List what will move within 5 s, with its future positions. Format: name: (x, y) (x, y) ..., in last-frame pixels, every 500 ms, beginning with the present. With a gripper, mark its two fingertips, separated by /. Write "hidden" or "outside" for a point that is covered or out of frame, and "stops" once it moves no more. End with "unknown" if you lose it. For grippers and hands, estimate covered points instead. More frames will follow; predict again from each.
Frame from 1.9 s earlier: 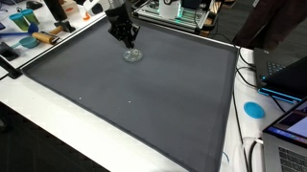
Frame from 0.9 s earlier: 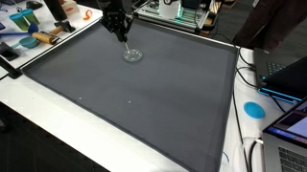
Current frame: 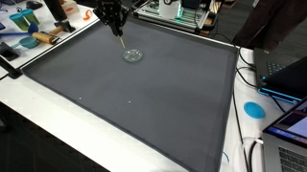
thin wooden stick: (122, 41) (123, 42) (128, 41) (132, 41) (134, 43) (134, 47) (134, 47) (133, 47) (132, 47) (129, 45) (124, 44)
gripper: (117, 35)/(120, 36) (119, 35)/(122, 36) (126, 35)/(129, 36) (131, 35)/(134, 36) (133, 38)/(136, 39) (134, 41)/(137, 43) (134, 42)/(136, 44) (134, 42)/(136, 44) (133, 41)/(136, 43) (129, 39)/(132, 41) (122, 39)/(125, 40)

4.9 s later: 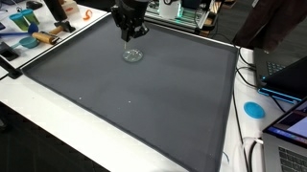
thin wooden stick: (126, 44) (121, 46) (120, 48) (121, 47) (122, 46) (123, 45) (128, 42) (131, 40) (133, 39) (135, 42) (137, 46)
gripper: (124, 38)/(127, 40) (118, 39)/(121, 41) (116, 42)/(119, 43) (117, 41)/(120, 41) (117, 41)/(120, 41) (118, 40)/(121, 40) (122, 37)/(124, 36) (125, 34)/(127, 33) (126, 34)/(128, 33) (128, 37)/(130, 36) (131, 43)/(133, 42)

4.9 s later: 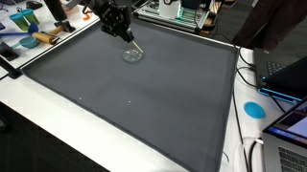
thin wooden stick: (137, 46) (137, 47) (136, 49) (134, 50) (130, 50) (127, 44) (126, 39) (125, 35) (125, 33) (125, 34) (131, 38)
gripper: (130, 42)/(133, 40) (130, 45)/(132, 43) (129, 45)/(131, 43) (128, 46)/(131, 45) (124, 45)/(127, 45) (121, 38)/(124, 38) (119, 31)/(122, 31) (120, 28)/(123, 28) (120, 26)/(123, 26) (120, 26)/(123, 26) (127, 32)/(130, 33)

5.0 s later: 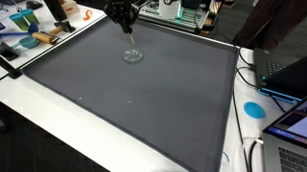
thin wooden stick: (131, 38) (134, 40) (134, 44) (134, 46) (133, 48) (133, 48) (132, 46) (129, 40) (126, 34) (125, 29) (125, 28)
gripper: (127, 32)/(130, 33) (130, 35)/(133, 35) (130, 39)/(133, 39) (130, 42)/(132, 43) (130, 44)/(133, 44) (130, 44)/(133, 44) (130, 44)/(133, 44) (126, 39)/(128, 39) (122, 28)/(125, 28) (122, 22)/(125, 22) (121, 21)/(124, 21)

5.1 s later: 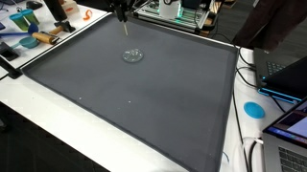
thin wooden stick: (125, 28) (129, 27) (130, 36) (130, 44) (130, 49) (130, 52) (130, 54) (128, 56) stops
gripper: (121, 21)/(124, 21) (125, 20)/(128, 20) (127, 30)/(130, 30) (128, 42)/(131, 43) (128, 47)/(131, 48) (129, 49)/(132, 50) (129, 51)/(132, 52) (127, 52)/(130, 53) stops

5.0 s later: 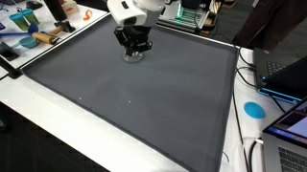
thin wooden stick: (128, 57) (127, 56) (124, 51) (123, 45) (124, 44) (125, 43) (129, 44) (133, 44) (137, 44) (140, 47) (141, 48)
gripper: (127, 53)/(130, 55) (127, 53)/(130, 54) (122, 47)/(125, 48) (119, 39)/(122, 40) (120, 37)/(123, 37) (120, 37)/(123, 37) (123, 39)/(126, 39) (128, 39)/(130, 38) (131, 39)/(133, 38) (133, 43)/(135, 42) (134, 44)/(136, 43)

